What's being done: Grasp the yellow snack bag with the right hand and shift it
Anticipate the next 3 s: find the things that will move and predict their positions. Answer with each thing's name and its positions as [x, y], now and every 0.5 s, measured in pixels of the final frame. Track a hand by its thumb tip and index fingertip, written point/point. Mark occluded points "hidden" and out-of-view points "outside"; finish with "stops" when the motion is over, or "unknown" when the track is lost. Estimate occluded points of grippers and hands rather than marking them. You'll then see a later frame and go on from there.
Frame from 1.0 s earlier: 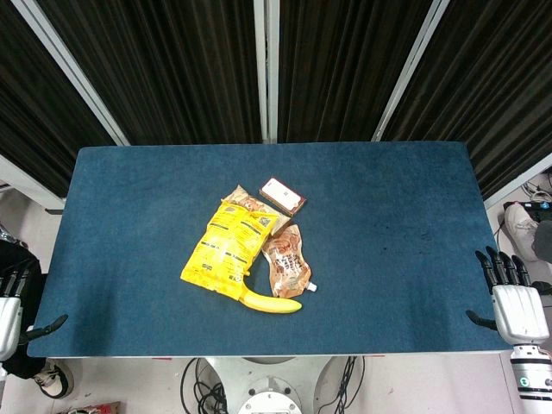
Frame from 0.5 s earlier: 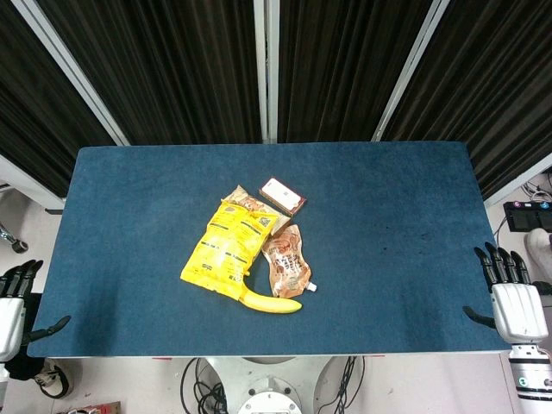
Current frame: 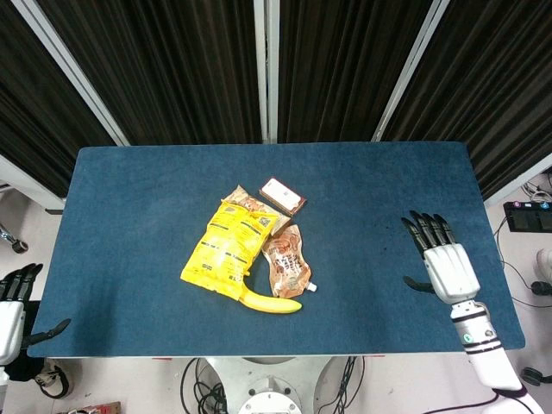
yellow snack bag: [228, 249] [228, 249] [228, 249] [227, 249] [224, 247] [228, 239] [229, 229]
left robot hand: [70, 320]/[42, 264] [63, 325]/[33, 271] [55, 328]/[23, 273] [50, 327]/[17, 274] [41, 329]/[5, 276] stops
right robot hand: [404, 279]/[402, 218] [276, 246]/[267, 209] [238, 264]/[220, 229] [231, 263]/[211, 228] [230, 261]/[209, 228] [237, 254]/[216, 224] [241, 246]/[218, 213]

